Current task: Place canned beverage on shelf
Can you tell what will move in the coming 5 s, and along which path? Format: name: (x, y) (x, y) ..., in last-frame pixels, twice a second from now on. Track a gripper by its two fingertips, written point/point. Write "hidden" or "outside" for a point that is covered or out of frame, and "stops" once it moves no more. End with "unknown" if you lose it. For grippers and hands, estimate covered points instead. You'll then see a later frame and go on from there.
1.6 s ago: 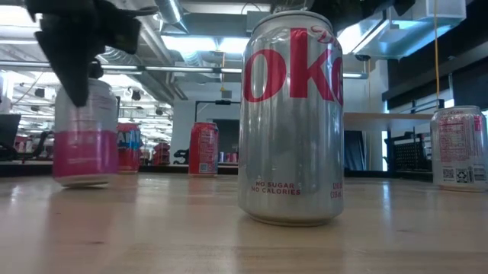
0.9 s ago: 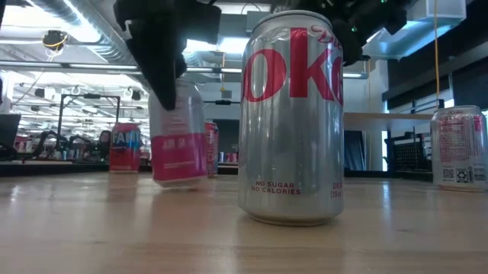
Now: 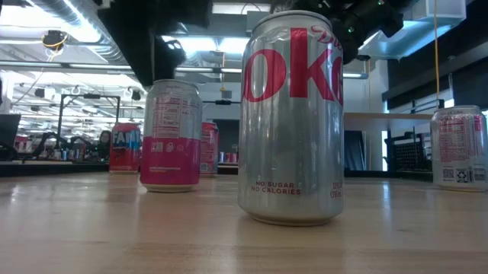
robot's left gripper: (166, 101)/(150, 86) (129, 100)/(110, 94) (130, 135)/(107, 116) (139, 132)/(144, 114) (134, 144)/(146, 133) (135, 143)/(147, 131) (135, 141)/(149, 131) (128, 142)/(139, 130) (125, 147)/(128, 132) (142, 143)/(154, 132) (135, 150)/(148, 143)
robot's right gripper: (272, 88)/(265, 92) (257, 98)/(252, 103) (242, 80)/(241, 92) (223, 112)/(225, 116) (197, 128)/(206, 130) (196, 135)/(204, 136) (192, 129)/(197, 133) (197, 128)/(199, 132) (204, 119)/(209, 118) (201, 115)/(204, 116) (202, 106)/(201, 115)

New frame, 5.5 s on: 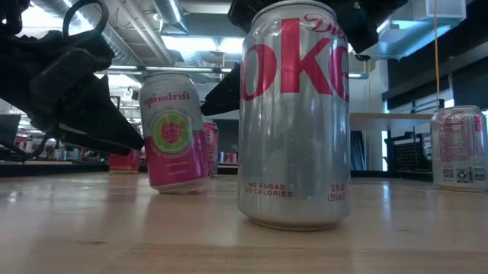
pink and white Spindrift can: (174, 132) (179, 135) (181, 136) (181, 136) (181, 136) (184, 135) (206, 115) (260, 37) hidden hidden hidden
robot's right gripper: (206, 103)/(202, 113) (224, 94)/(220, 96) (211, 54)/(206, 57) (185, 48)/(185, 66) (171, 97)/(175, 105) (164, 104)/(170, 113) (189, 85)/(190, 94) (264, 7)/(263, 17) (286, 30)/(290, 37) (268, 67)/(273, 72) (264, 68)/(270, 74)

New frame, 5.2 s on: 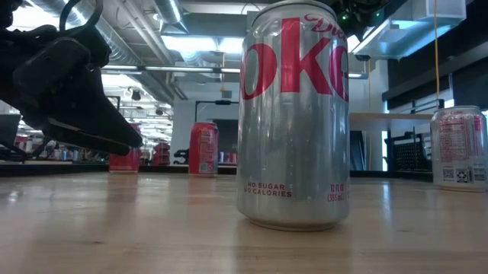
silver Diet Coke can: (294, 116) (294, 116) (294, 116) (294, 116) (291, 116) (287, 116) (284, 116) (282, 116) (279, 115) (273, 110) (283, 69)
robot's left gripper: (130, 152)/(141, 143) (130, 152)/(141, 143) (161, 117)/(164, 95) (196, 99)/(190, 66) (210, 119)/(202, 93) (210, 117)/(200, 93) (211, 118)/(201, 93) (209, 118)/(197, 92) (208, 120)/(196, 94) (206, 123)/(194, 100) (179, 113)/(133, 75)
robot's right gripper: (263, 67)/(271, 75) (284, 45)/(290, 54) (325, 8)/(312, 33) outside/(335, 3) outside/(280, 7) (286, 24)/(262, 67) (274, 41)/(256, 75) (269, 33)/(256, 59) (285, 6)/(255, 71) (257, 97)/(247, 115) (277, 28)/(264, 48)

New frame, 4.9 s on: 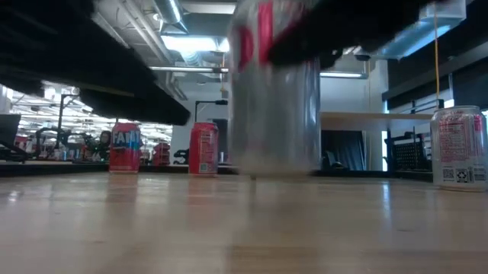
silver Diet Coke can: (274, 81) (319, 22) (320, 49) (315, 74) (304, 89) (300, 94) stops
silver Diet Coke can: (460, 148) (460, 148) (460, 148) (460, 148) (460, 148) (460, 148) (460, 148) (460, 148) (460, 148) (460, 148) (472, 148)
robot's left gripper: (188, 118)/(155, 86) (178, 114)/(139, 83) (159, 127)/(123, 118) (169, 132)/(143, 122) (179, 126)/(161, 109) (177, 128)/(155, 110) (177, 127)/(154, 110) (187, 128)/(171, 116) (201, 129)/(194, 125) (213, 136)/(214, 133) (212, 136)/(211, 133)
robot's right gripper: (265, 59)/(255, 75) outside/(311, 8) (323, 25)/(320, 33) (313, 66)/(313, 70) (298, 83)/(299, 86) (293, 90)/(295, 95) (300, 80)/(303, 85) (320, 47)/(323, 57) (373, 75)/(375, 88) (420, 111)/(425, 114) (447, 126)/(452, 130)

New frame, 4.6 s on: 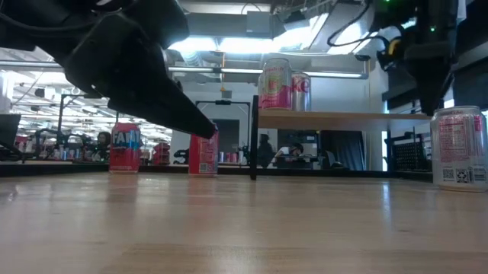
silver Diet Coke can: (460, 148) (475, 148) (483, 148) (459, 145) (426, 141) (400, 137) stops
robot's left gripper: (213, 136)/(213, 133) (213, 136)/(212, 133) (214, 136)/(215, 134) (215, 135)/(215, 135) (215, 135)/(215, 135) (212, 137)/(210, 139) stops
robot's right gripper: (425, 115)/(430, 117) (448, 125)/(452, 130) (472, 121)/(480, 125) (485, 125)/(482, 127) (426, 93)/(408, 104) (418, 106)/(381, 109) (432, 104)/(373, 108) (402, 32)/(375, 51) (375, 26)/(375, 49) (383, 65)/(380, 80) (391, 80)/(385, 96)

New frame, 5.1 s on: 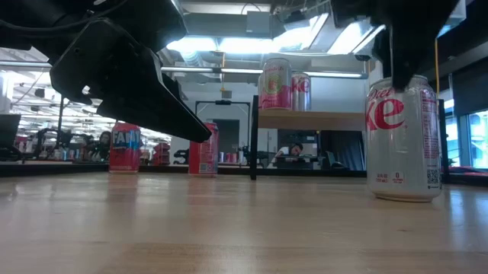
silver Diet Coke can: (403, 139) (388, 128) (363, 111) (380, 129) (385, 135) (386, 135) (385, 135) (389, 135) (395, 135) stops
robot's left gripper: (210, 137)/(207, 139) (211, 136)/(208, 137) (212, 136)/(209, 137) (212, 135)/(211, 134) (232, 108)/(235, 97) (266, 116)/(285, 112) (306, 131)/(334, 128) (321, 126)/(350, 123) (319, 129)/(348, 128) (273, 150)/(288, 160) (258, 175)/(267, 191)
robot's right gripper: (394, 92)/(388, 104) (408, 118)/(388, 123) (389, 85)/(344, 93) (411, 109)/(354, 112) (450, 55)/(386, 76) (453, 78)/(412, 84) outside/(440, 125) outside/(424, 136) outside/(441, 156) (466, 35)/(414, 53) (390, 71)/(368, 87)

